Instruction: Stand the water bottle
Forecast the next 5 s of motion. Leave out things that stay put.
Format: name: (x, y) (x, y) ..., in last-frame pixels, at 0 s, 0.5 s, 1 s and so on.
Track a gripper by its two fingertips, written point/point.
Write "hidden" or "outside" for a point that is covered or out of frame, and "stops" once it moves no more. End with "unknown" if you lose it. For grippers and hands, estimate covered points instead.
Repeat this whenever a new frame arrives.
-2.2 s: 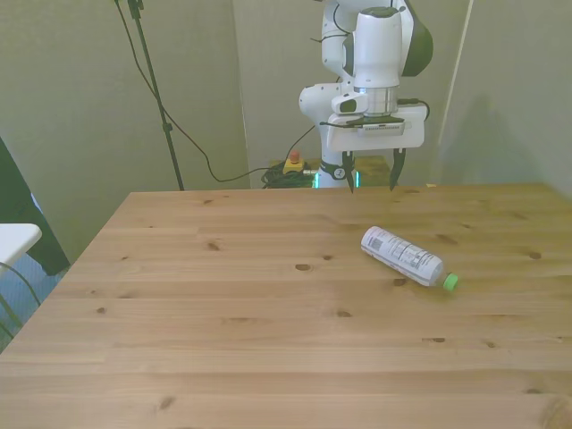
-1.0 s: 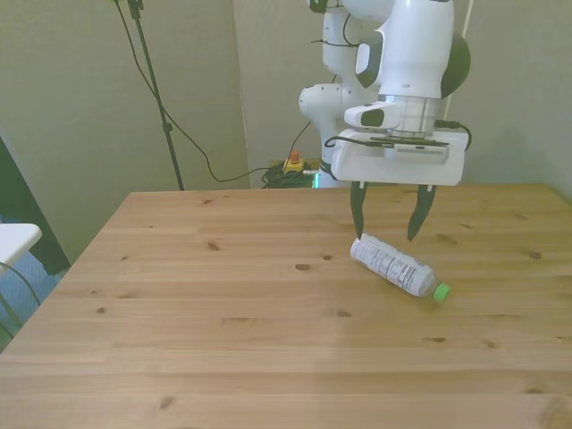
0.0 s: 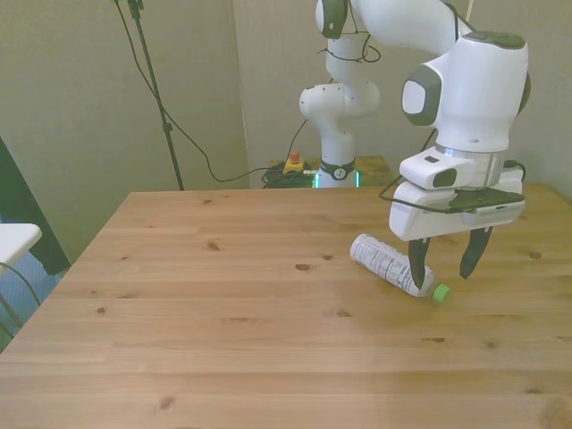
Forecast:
water bottle with white label and green cap: (397, 266) (397, 266) (397, 266) (397, 266) (397, 266) (398, 263) (402, 263) (402, 267) (388, 273) (374, 279) (377, 294)
white robot gripper with dark fingers: (419, 289)/(465, 278) (417, 293)/(460, 283) (415, 298)/(455, 288) (413, 303)/(450, 293) (421, 304)/(444, 296) (418, 303)/(438, 299) (407, 301)/(431, 301) (395, 294)/(422, 301) (376, 286)/(402, 297) (357, 278)/(382, 293) (362, 275)/(388, 291)

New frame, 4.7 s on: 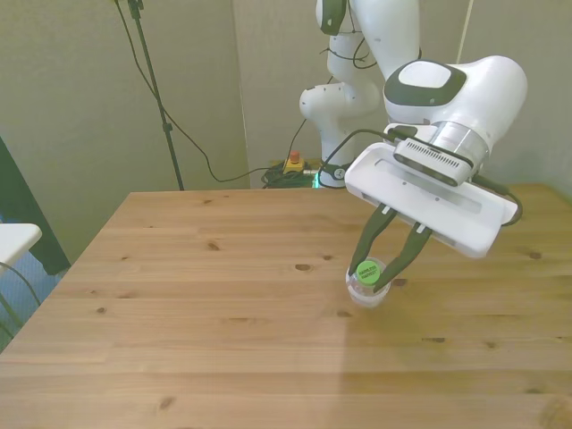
water bottle with white label and green cap: (368, 282) (386, 303) (416, 326) (440, 344) (439, 337) (427, 331) (408, 325) (393, 330) (390, 345) (389, 350) (384, 342)
white robot gripper with dark fingers: (349, 275)/(374, 291) (374, 278)/(402, 295) (414, 294)/(450, 313) (445, 303)/(487, 325) (440, 290)/(481, 310) (425, 283)/(462, 301) (403, 280)/(436, 297) (387, 287)/(416, 304) (385, 304)/(413, 324) (384, 309)/(418, 335) (378, 301)/(430, 338)

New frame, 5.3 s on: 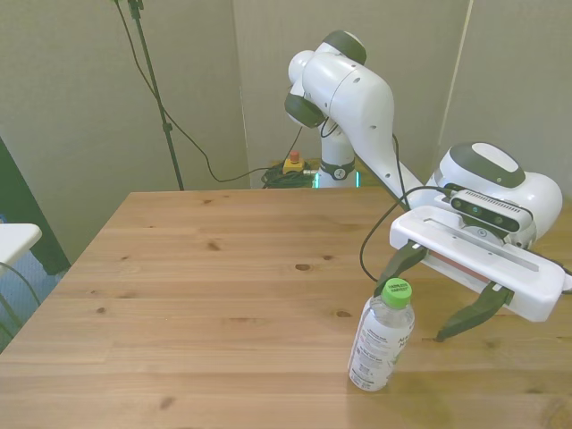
white robot gripper with dark fingers: (374, 296)/(437, 340) (371, 290)/(439, 340) (371, 289)/(439, 335) (369, 275)/(435, 316) (367, 249)/(427, 284) (369, 220)/(426, 248) (386, 198)/(451, 219) (407, 193)/(480, 207) (437, 213)/(515, 224) (443, 202)/(518, 209) (425, 176)/(492, 177)

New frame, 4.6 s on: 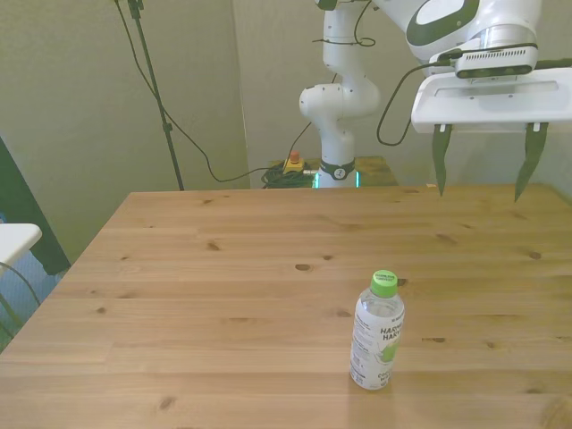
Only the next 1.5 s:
white robot gripper with dark fingers: (442, 196)/(515, 202) (421, 171)/(486, 171) (388, 158)/(442, 161) (368, 151)/(415, 156)

